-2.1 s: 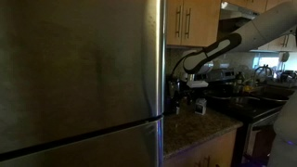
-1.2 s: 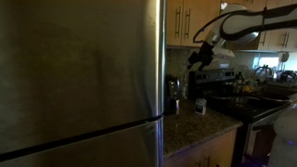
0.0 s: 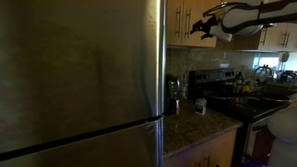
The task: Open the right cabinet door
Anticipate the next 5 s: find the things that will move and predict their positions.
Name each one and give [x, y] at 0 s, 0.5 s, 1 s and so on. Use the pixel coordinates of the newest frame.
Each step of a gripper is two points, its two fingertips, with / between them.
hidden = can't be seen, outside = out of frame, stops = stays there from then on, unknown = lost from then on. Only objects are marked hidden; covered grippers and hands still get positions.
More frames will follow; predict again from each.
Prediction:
gripper: [201, 37]/[191, 33] [206, 22]/[196, 17] [204, 25]/[195, 20] [197, 27]/[188, 23] [197, 22]/[187, 19] [192, 29]/[186, 27] [188, 28]/[187, 27] [189, 27]/[188, 27] [191, 27]/[191, 27] [194, 26]/[194, 26] [198, 25]/[198, 25]

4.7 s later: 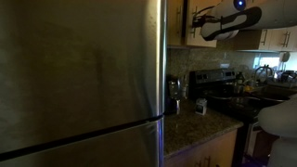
wooden cabinet door with metal handle: [203, 21] [207, 21] [211, 21] [216, 21] [222, 20] [233, 21] [237, 21] stops
gripper: [195, 26]/[194, 26] [202, 25]/[202, 24] [215, 18]/[215, 18] [219, 19]/[219, 19] [232, 18]/[232, 18] [252, 16]/[251, 16] [266, 19]/[266, 19] outside [295, 54]/[282, 52] [264, 66]/[245, 59] [232, 46]/[218, 42]

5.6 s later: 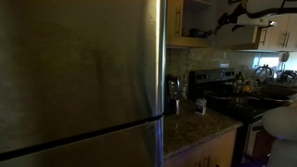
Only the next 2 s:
wooden cabinet door with metal handle: [237, 21] [238, 21] [239, 21] [246, 21] [248, 22]
gripper: [232, 29]/[219, 28] [247, 18]/[233, 18] [257, 20]/[241, 19] [275, 28]/[259, 27] [285, 44]/[269, 40]

